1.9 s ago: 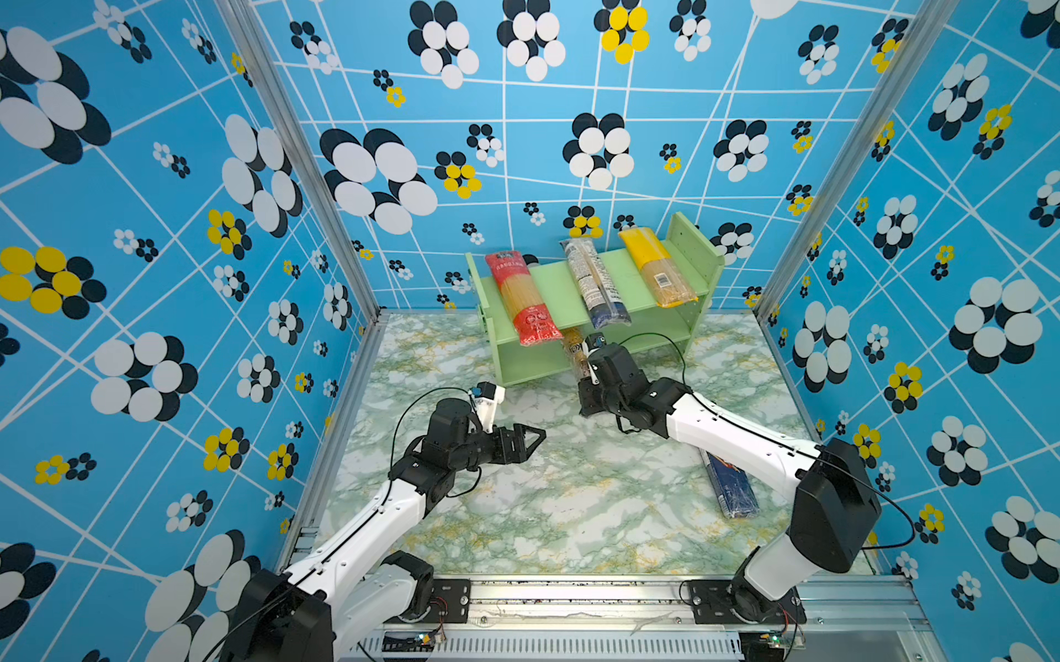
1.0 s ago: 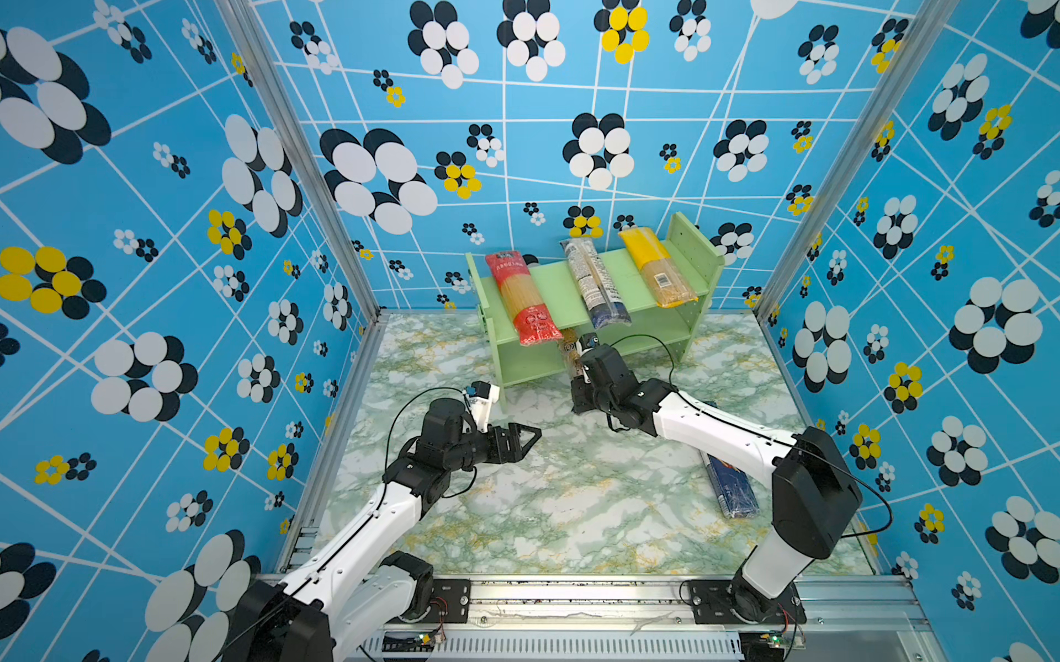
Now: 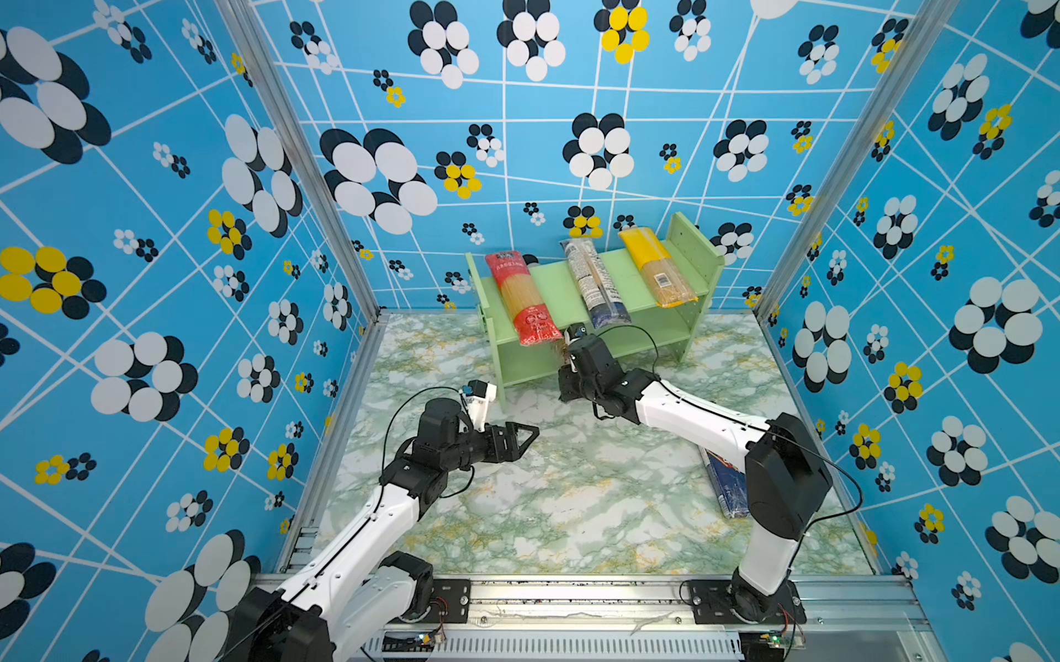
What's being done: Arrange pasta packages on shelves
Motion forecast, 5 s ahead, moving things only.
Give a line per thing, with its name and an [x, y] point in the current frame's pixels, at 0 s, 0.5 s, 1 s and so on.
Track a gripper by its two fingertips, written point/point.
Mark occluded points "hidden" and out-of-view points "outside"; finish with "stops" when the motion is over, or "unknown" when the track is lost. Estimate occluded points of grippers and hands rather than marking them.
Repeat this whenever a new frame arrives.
robot's right gripper: [561, 372]/[573, 370] [557, 370]/[569, 368] [554, 372]/[565, 370] [552, 370]/[564, 367] [552, 369]/[563, 366] [552, 369]/[564, 366] [552, 369]/[564, 366] [550, 365]/[562, 363] [550, 365]/[562, 363] [546, 357]/[562, 355] [545, 331]/[561, 330]

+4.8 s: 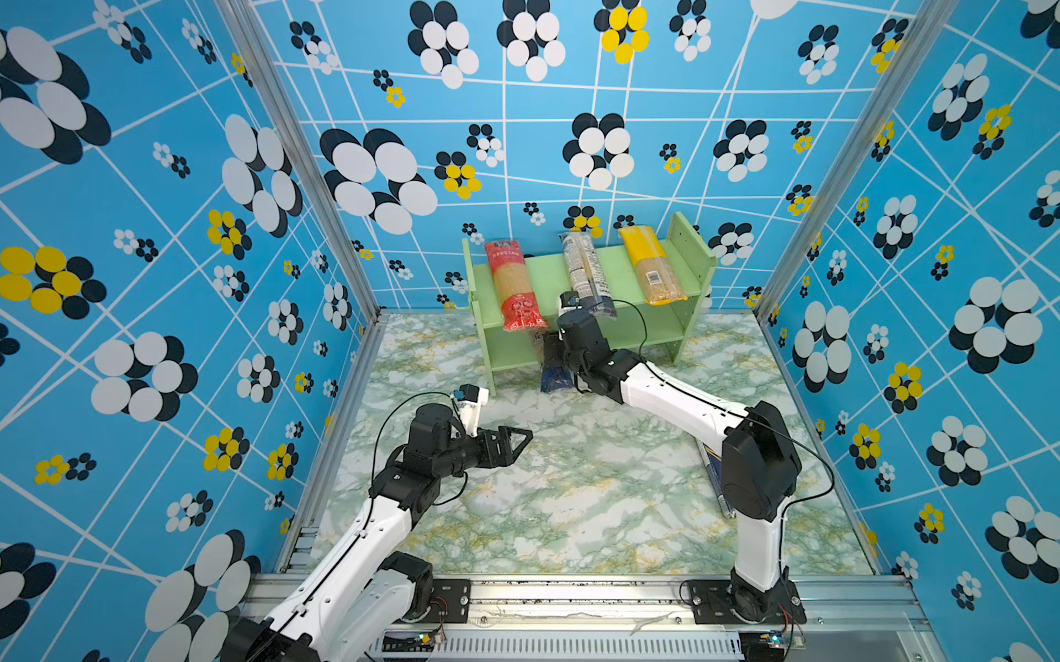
robot's right gripper: [544, 336]/[560, 334] [544, 332]/[561, 331] [548, 344]/[566, 342] [551, 361]/[573, 354] [583, 390]/[617, 376] [655, 416]/[699, 422] [693, 434]/[734, 458] [718, 453]/[754, 487] [748, 462]/[783, 501] [752, 473]/[789, 510] [742, 479]/[781, 513]

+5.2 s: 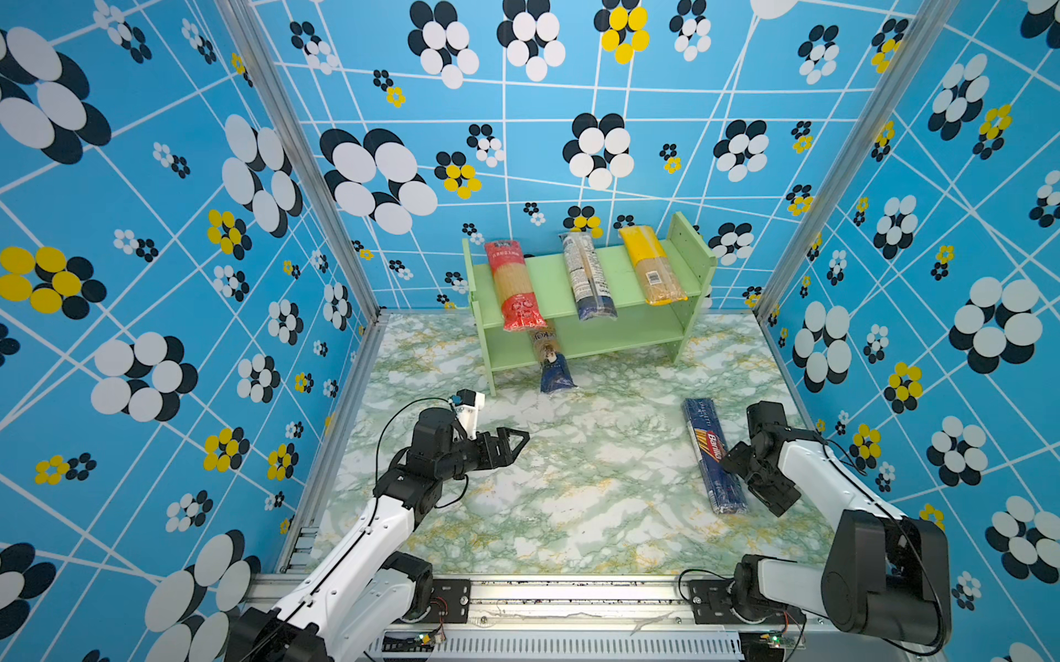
blue Barilla spaghetti pack: [712, 455] [689, 444] [672, 436] stops
robot's right gripper: [733, 471]/[771, 505] [700, 456]/[736, 486] [679, 439]/[716, 465] [656, 436]/[693, 461] [645, 438]/[680, 462] [640, 442]/[675, 466] [639, 445]/[675, 467] [639, 448]/[675, 468] [641, 449]/[675, 467] [645, 451]/[672, 465] [649, 453]/[666, 462]

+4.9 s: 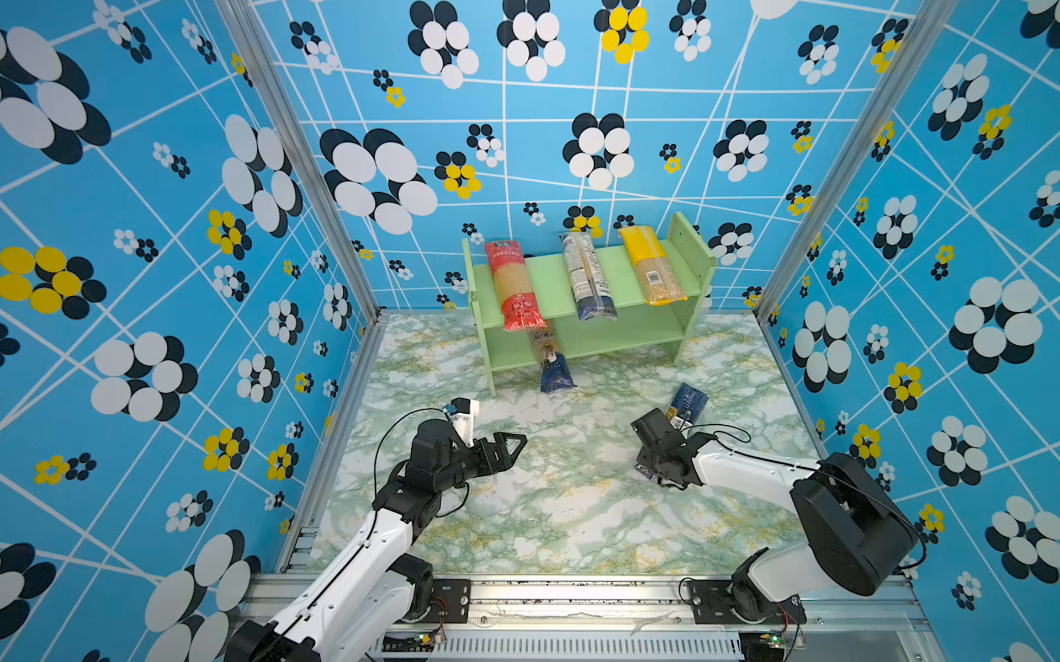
blue Barilla spaghetti pack: [671, 434] [669, 432] [662, 432] [659, 444] [659, 442] [659, 441] [652, 423] [641, 401] [644, 379] [639, 356] [634, 342]
robot's right gripper: [649, 453]/[667, 462] [649, 453]/[666, 461] [646, 457]/[662, 463] [649, 471]/[664, 474] [654, 478]/[670, 479] [657, 471]/[672, 471] [653, 455]/[668, 453] [645, 432]/[660, 429] [645, 409]/[660, 407] [637, 387]/[651, 385] [631, 371]/[645, 370]

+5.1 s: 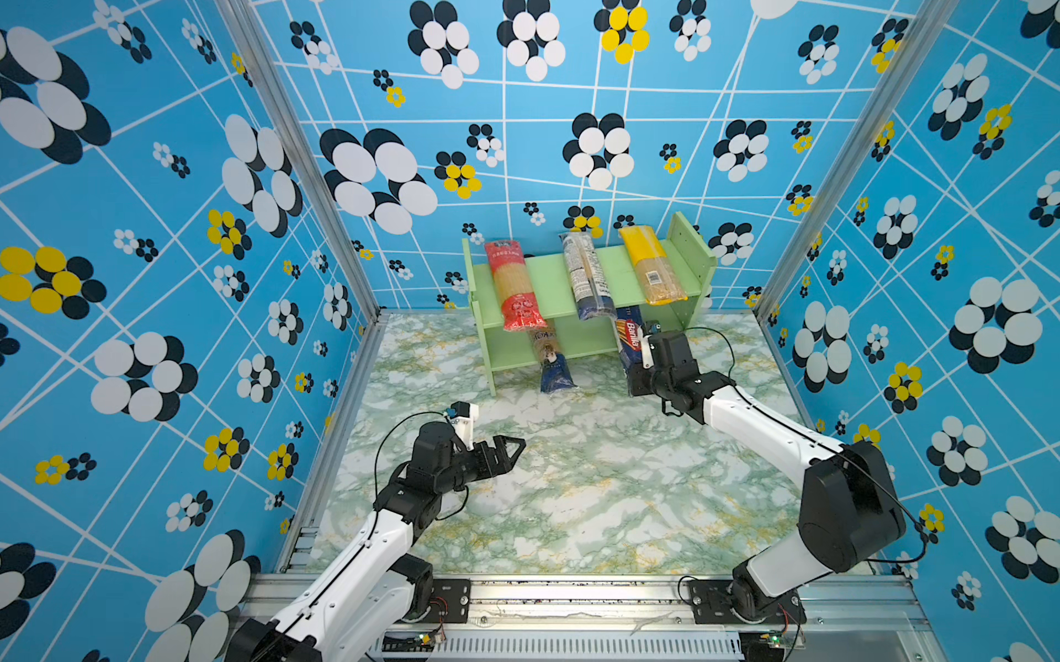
blue Barilla spaghetti pack: [633, 339] [628, 331] [626, 326] stops
robot's right gripper: [629, 370]/[643, 368] [625, 361]/[639, 360] [623, 352]/[636, 351] [622, 349]/[636, 348] [622, 350]/[635, 348] [621, 348]/[634, 347] [621, 348]/[634, 347] [620, 348]/[636, 346] stops

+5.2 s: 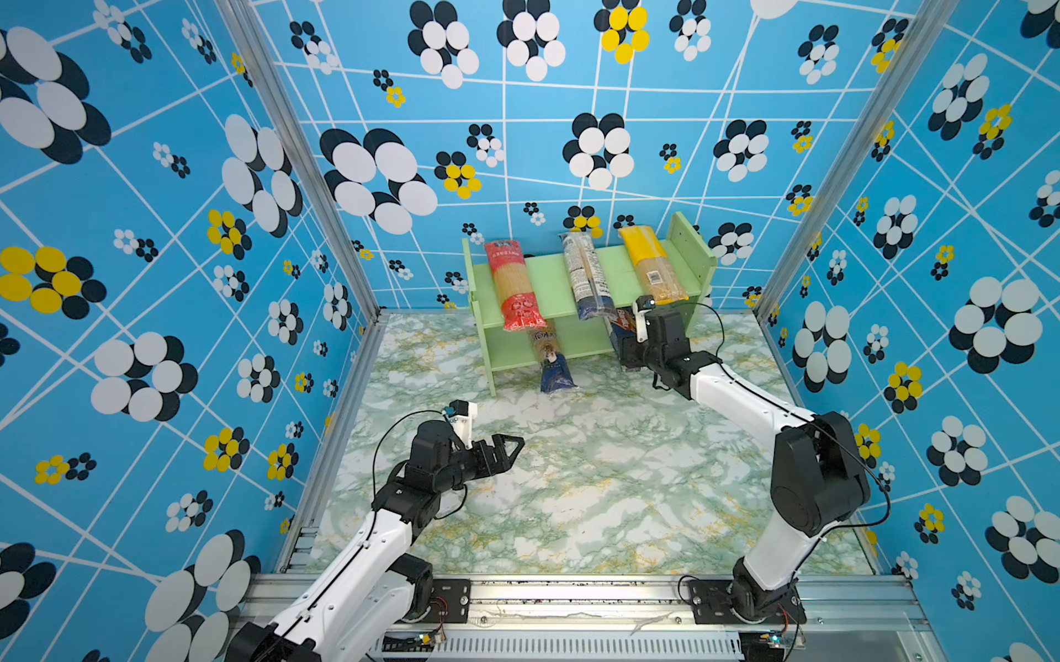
robot's left gripper: [496, 447]/[523, 441] [495, 440]/[523, 436] [496, 431]/[524, 428] [494, 420]/[524, 417] [487, 410]/[519, 406] [474, 400]/[511, 399] [451, 387]/[492, 391] [426, 376]/[469, 379] [416, 384]/[457, 385] [418, 394]/[457, 393] [421, 394]/[460, 394]
robot's right gripper: [619, 341]/[644, 338] [626, 338]/[655, 331] [631, 368]/[661, 359] [642, 402]/[673, 390] [647, 423]/[678, 412] [648, 424]/[679, 413] [670, 406]/[704, 401] [690, 398]/[724, 400] stops

